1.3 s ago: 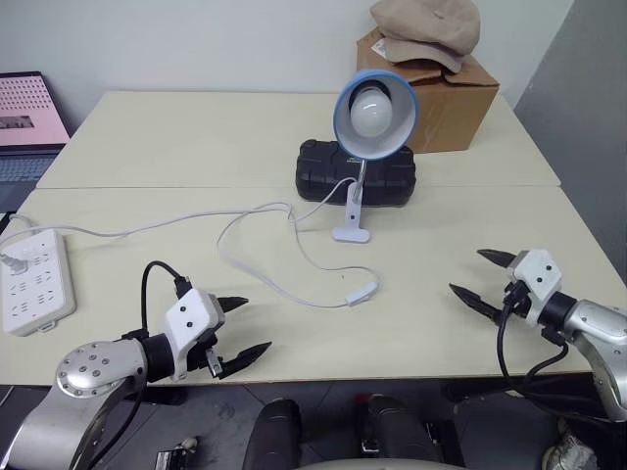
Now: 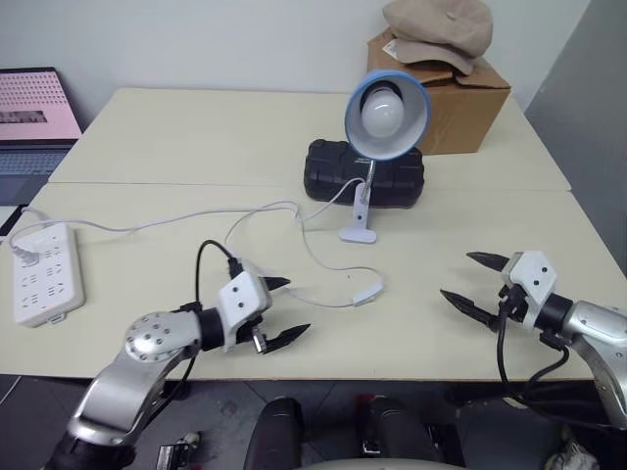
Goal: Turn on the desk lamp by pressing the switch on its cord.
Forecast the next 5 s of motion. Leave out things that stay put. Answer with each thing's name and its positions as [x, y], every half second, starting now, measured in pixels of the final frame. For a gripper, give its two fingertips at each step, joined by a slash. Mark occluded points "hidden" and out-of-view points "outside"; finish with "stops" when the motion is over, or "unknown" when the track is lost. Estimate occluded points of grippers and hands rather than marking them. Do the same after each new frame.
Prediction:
white inline cord switch: [366, 294] [369, 295] [372, 296] [369, 295] [340, 288] [333, 287] [333, 287] [333, 286] [335, 281] [337, 277] [338, 274]
left gripper: [291, 281]/[312, 324] [332, 284]/[346, 316] [353, 292]/[363, 310] [361, 295]/[367, 305] [333, 287]/[338, 298] [326, 286]/[331, 297] [325, 286]/[330, 297] [323, 285]/[328, 297] [316, 279]/[323, 301] [310, 273]/[318, 304] [298, 291]/[307, 330]
right gripper: [466, 254]/[440, 289] [464, 261]/[439, 300] [466, 263]/[439, 301] [452, 259]/[428, 300] [380, 258]/[371, 306] [356, 265]/[352, 303] [344, 274]/[343, 296] [341, 277]/[340, 293] [359, 269]/[352, 294] [378, 261]/[365, 296] [391, 253]/[374, 294]

